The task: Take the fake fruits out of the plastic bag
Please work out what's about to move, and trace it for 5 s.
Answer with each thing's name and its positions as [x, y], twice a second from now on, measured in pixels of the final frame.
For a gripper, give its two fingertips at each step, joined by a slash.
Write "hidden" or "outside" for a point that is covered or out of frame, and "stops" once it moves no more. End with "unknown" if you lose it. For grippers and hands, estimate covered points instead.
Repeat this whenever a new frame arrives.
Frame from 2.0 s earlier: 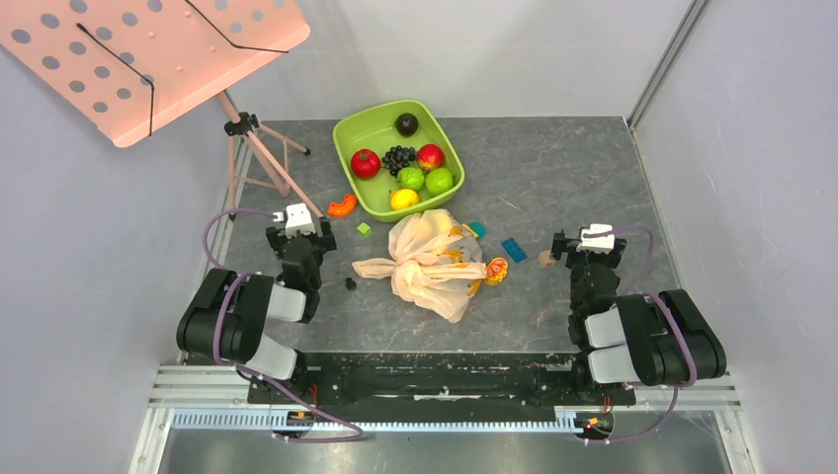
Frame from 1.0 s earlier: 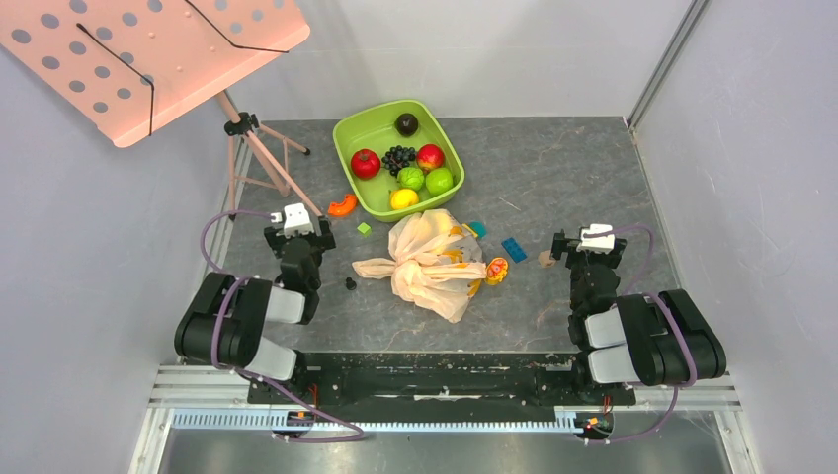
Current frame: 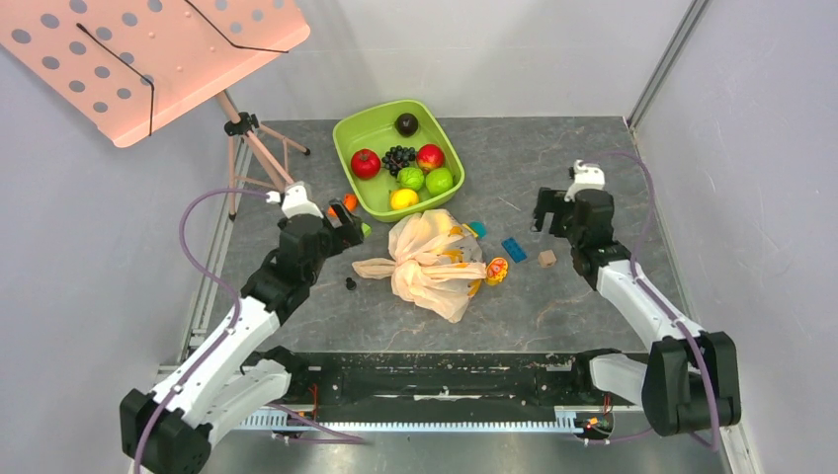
peach plastic bag with banana print: [429, 263] [429, 263] [430, 263] [434, 264] [448, 263] [448, 274] [460, 286] [449, 293] stops
orange and yellow round toy: [496, 271] [496, 271] [496, 271] [496, 271] [496, 271] [496, 271] [526, 281] stops
robot's left gripper: [325, 230]/[357, 219] [374, 276]/[404, 277] [395, 280]/[422, 284] [412, 281]/[412, 281] [434, 260]/[434, 260] [446, 259]/[446, 259] [449, 273]/[449, 273] [418, 282]/[418, 282] [419, 277]/[419, 277] stops
robot's right gripper: [534, 211]/[571, 212] [500, 230]/[534, 225] [500, 233]/[534, 227] [502, 233]/[536, 227] [500, 232]/[533, 220] [494, 230]/[524, 202] [501, 231]/[531, 200] [478, 285]/[487, 247] [461, 278]/[461, 239] [453, 275]/[448, 240] [445, 274]/[440, 254]

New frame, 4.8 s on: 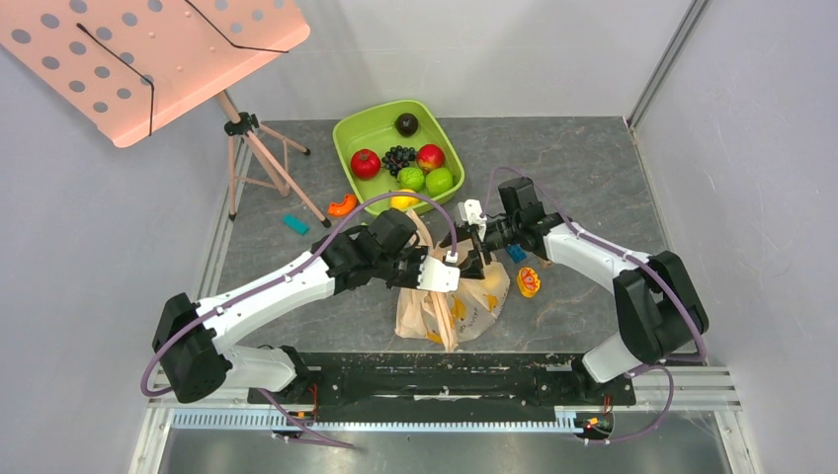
peach plastic bag with banana print: [450, 291] [450, 291] [453, 276] [455, 262] [456, 257] [457, 261] stops
robot's left gripper: [423, 273]/[423, 273] [422, 271]/[422, 271] [420, 251]/[420, 251] [419, 229]/[419, 229] [412, 243]/[412, 243] [404, 247]/[422, 261] [428, 230]/[440, 258] [442, 232]/[446, 259] [448, 239]/[448, 239] [444, 240]/[444, 240] [443, 244]/[443, 244]
robot's right gripper: [447, 275]/[440, 246] [445, 267]/[444, 262] [451, 237]/[451, 237] [469, 215]/[469, 215] [500, 228]/[500, 228] [505, 235]/[505, 235] [496, 237]/[496, 237] [497, 240]/[497, 240] [497, 241]/[497, 241] [486, 245]/[510, 226] [473, 231]/[487, 197]

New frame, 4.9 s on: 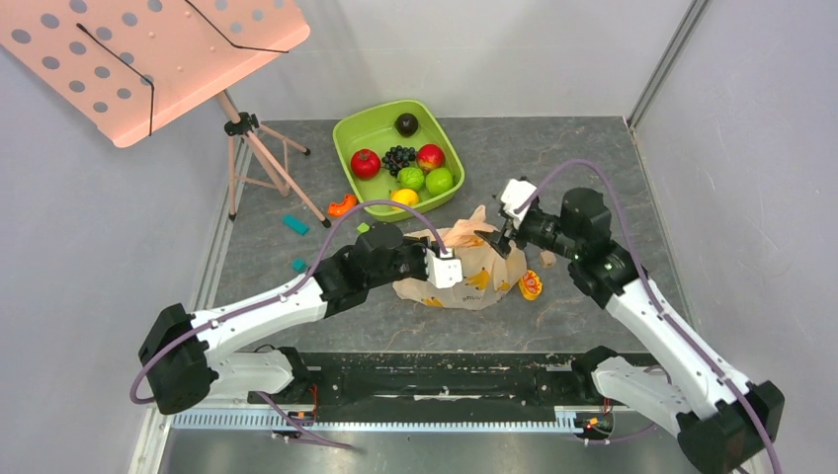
peach plastic bag with banana print: [461, 264] [461, 264] [461, 263] [462, 252] [462, 253] [462, 254] [461, 256] [462, 256] [464, 253] [465, 251] [463, 245]
robot's left gripper: [442, 244]/[442, 244] [444, 244]/[444, 244] [444, 242]/[444, 242] [430, 223]/[430, 223] [420, 237]/[420, 237] [413, 240]/[429, 260] [437, 200]/[458, 231] [462, 219]/[463, 219] [458, 214]/[458, 214] stops
robot's right gripper: [475, 230]/[492, 197] [468, 245]/[475, 218] [468, 227]/[468, 227] [481, 202]/[481, 202] [508, 210]/[508, 210] [506, 223]/[506, 223] [503, 228]/[503, 228] [504, 231]/[505, 231] [488, 222]/[515, 197] [477, 205]/[502, 176] [479, 181]/[483, 176]

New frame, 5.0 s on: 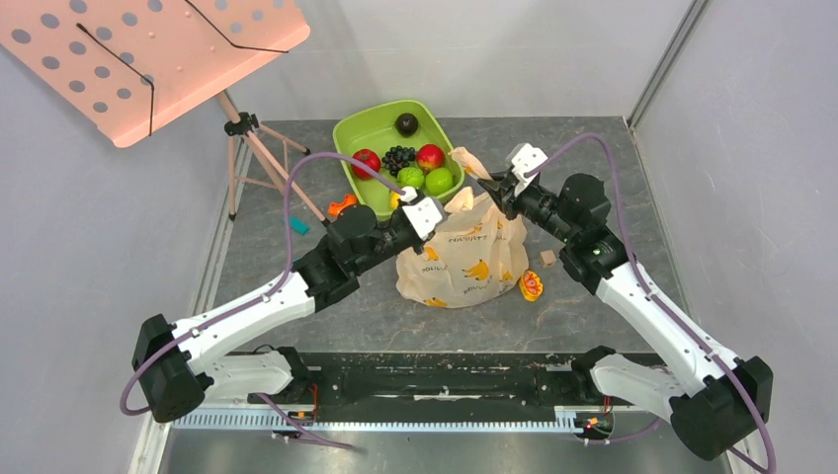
peach plastic bag with banana print: [462, 245] [454, 222] [450, 224] [447, 229] [444, 231] [445, 233] [444, 233] [443, 234] [445, 236] stops
robot's left gripper: [453, 208]/[453, 208] [431, 145]/[431, 145] [426, 226]/[426, 226] [413, 196]/[413, 196] [408, 199]/[408, 199] [412, 198]/[412, 198] [407, 198]/[407, 198] [403, 205]/[403, 205] [405, 204]/[405, 204] [410, 218]/[410, 218] [399, 213]/[418, 221]
robot's right gripper: [479, 178]/[481, 175] [487, 129]/[487, 129] [497, 209]/[517, 197] [483, 196]/[510, 176] [477, 148]/[515, 130] [467, 153]/[502, 135] [425, 160]/[435, 153] [403, 221]/[406, 219] [439, 243]/[439, 243] [439, 237]/[439, 237] [445, 234]/[446, 233]

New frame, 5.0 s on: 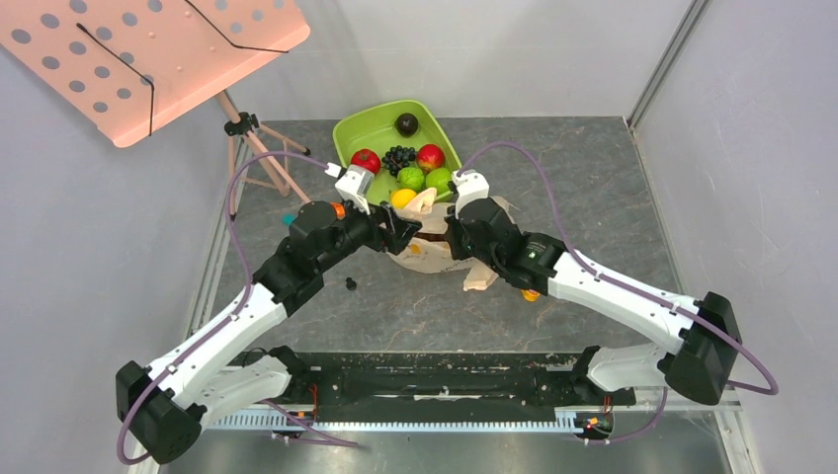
robot's left gripper: [394, 211]/[420, 222] [370, 190]/[396, 198] [454, 230]/[454, 230] [471, 275]/[471, 275] [453, 241]/[453, 241] [460, 236]/[460, 236] [444, 219]/[444, 219] [427, 225]/[427, 225] [402, 233]/[402, 233] [405, 236]/[405, 236] [434, 233]/[434, 233]
robot's right gripper: [447, 233]/[448, 233] [448, 232]/[449, 232] [443, 233]/[443, 233] [443, 231]/[443, 231] [448, 235]/[448, 235] [450, 233]/[450, 233] [458, 233]/[458, 233] [474, 232]/[474, 232] [483, 232]/[491, 232] [474, 226]/[485, 224] [451, 222]/[454, 221]

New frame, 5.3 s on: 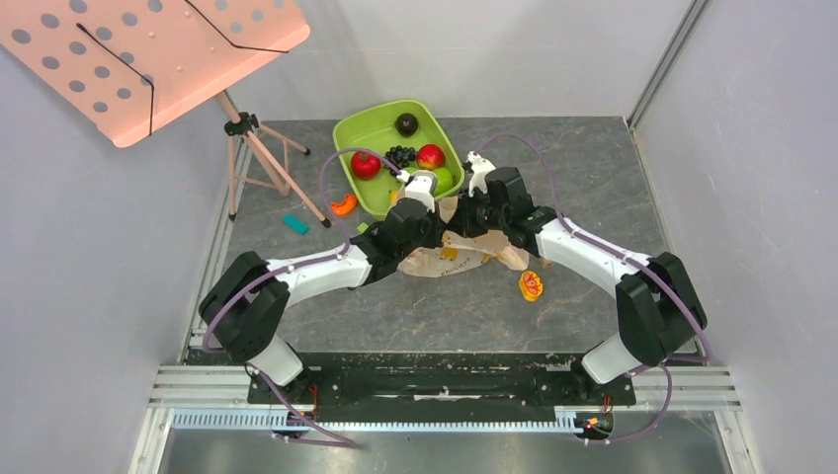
peach plastic bag with banana print: [457, 233] [453, 234] [448, 234] [448, 235] [449, 236] [459, 246] [469, 258] [470, 258] [465, 255] [461, 251] [458, 251]
dark red fake grapes: hidden hidden [442, 230] [444, 233] [446, 234] [457, 247] [463, 267] [457, 262] [452, 260] stops
robot's left gripper: [446, 225]/[446, 225] [444, 233]/[444, 233] [438, 257]/[438, 257] [440, 273]/[440, 273] [446, 256]/[446, 256] [449, 243]/[449, 243] [427, 272]/[427, 272] stops
robot's right gripper: [448, 226]/[449, 225] [451, 233]/[456, 232] [445, 213]/[459, 211] [446, 195]/[467, 192] [454, 225]/[463, 222] [466, 255]/[470, 254] [471, 295]/[478, 291] [463, 271]/[474, 267] [458, 266]/[473, 259] [452, 265]/[475, 250] [452, 265]/[465, 255]

